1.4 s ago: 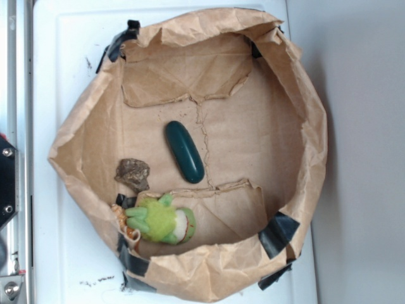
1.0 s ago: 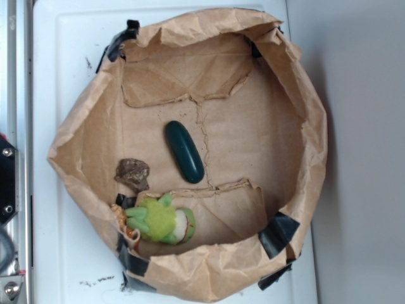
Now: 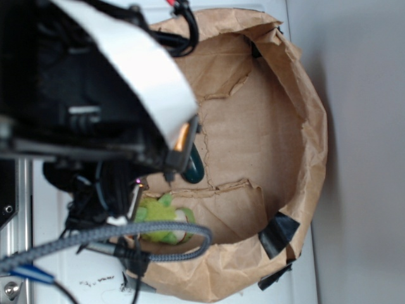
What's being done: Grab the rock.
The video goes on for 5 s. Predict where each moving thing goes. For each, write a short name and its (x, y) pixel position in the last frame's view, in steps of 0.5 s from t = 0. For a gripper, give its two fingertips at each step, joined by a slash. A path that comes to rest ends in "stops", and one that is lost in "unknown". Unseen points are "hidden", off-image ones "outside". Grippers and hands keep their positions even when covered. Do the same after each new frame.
dark green toy cucumber: (184, 152) (184, 152) (184, 152) (184, 152) (184, 152) hidden (184, 152) (184, 152) (185, 152) (193, 153) (194, 153)
green plush frog: (161, 221) (161, 221) (161, 221) (161, 221) (161, 221) (162, 223) (161, 228) (161, 226) (164, 226) (168, 225) (171, 224)
orange seashell: (125, 228) (125, 228) (125, 228) (125, 228) (125, 231) (126, 233) (130, 244) (130, 243) (133, 243) (136, 242) (138, 241)
robot gripper: (161, 76)/(137, 189) (168, 81)/(144, 185) (175, 87)/(151, 182) (170, 91)/(147, 176) (165, 111)/(139, 186) (173, 121)/(146, 193) (166, 132)/(137, 203) (164, 131)/(134, 203) (165, 135)/(137, 205) (166, 140)/(141, 202) (162, 156)/(143, 192)

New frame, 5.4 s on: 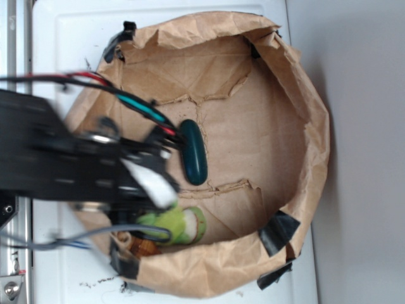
robot gripper: (155, 158)/(132, 193) (160, 133)/(130, 188) (175, 107)/(143, 178) (183, 107)/(152, 180) (177, 120)/(144, 193) (171, 128)/(139, 197) (165, 135)/(133, 202) (167, 140)/(137, 205) (162, 150)/(136, 199) (157, 158)/(133, 197) (159, 163)/(134, 201)

